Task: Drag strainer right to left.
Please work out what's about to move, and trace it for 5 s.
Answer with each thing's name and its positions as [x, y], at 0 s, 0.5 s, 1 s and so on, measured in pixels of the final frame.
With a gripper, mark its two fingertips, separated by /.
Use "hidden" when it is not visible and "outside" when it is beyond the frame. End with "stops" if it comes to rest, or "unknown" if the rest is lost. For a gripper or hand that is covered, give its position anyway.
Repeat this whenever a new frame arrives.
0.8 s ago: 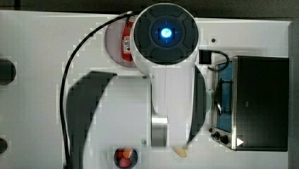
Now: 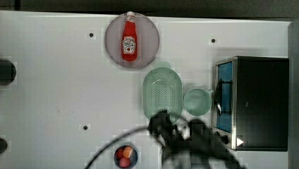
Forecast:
green oval strainer: [163, 95] [163, 95] [163, 95] [162, 95] [159, 95] [146, 95] [128, 97] [109, 97] [94, 97] [81, 93] [72, 94]
gripper: [188, 148]/[164, 120] [171, 118]/[158, 96] [160, 110]/[154, 90] [155, 109]/[153, 91] [147, 111]/[145, 93] [135, 109]/[133, 90] [115, 113]/[114, 94] [96, 113]/[95, 94] [81, 110]/[81, 92] [64, 104]/[65, 85] [58, 105]/[59, 86]

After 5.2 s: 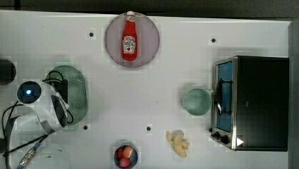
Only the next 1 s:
green oval strainer: [68, 95] [62, 97] [61, 98]
gripper: [58, 109]/[58, 91] [50, 111]/[50, 92] [66, 106]/[63, 87]

